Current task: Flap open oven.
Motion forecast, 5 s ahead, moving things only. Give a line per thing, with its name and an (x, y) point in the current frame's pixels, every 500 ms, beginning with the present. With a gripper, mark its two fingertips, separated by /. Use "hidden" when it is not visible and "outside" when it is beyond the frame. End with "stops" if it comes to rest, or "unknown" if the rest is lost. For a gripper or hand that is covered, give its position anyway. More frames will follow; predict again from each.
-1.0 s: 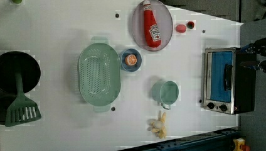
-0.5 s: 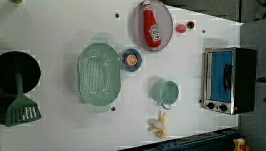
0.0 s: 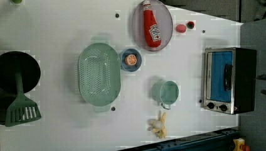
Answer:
blue oven door with black handle: (221, 77) (221, 77) (221, 77) (221, 77) (221, 77) (221, 77) (220, 77) (217, 77) (213, 76) (202, 76) (200, 76)
robot gripper: (256, 78)/(261, 91) (246, 87)/(248, 91) (250, 83)/(250, 85) (247, 81)/(247, 83) (235, 79)/(236, 80) (229, 79)/(229, 81) (226, 78)/(227, 80) (220, 77)/(220, 79) (208, 76)/(208, 78) (190, 77)/(191, 79) (195, 72)/(197, 75)

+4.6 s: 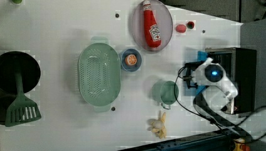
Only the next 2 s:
robot gripper: (188, 77)/(189, 79) (196, 71)/(198, 74) (205, 65)/(207, 70) (224, 68)/(226, 71) (245, 76)/(248, 79)

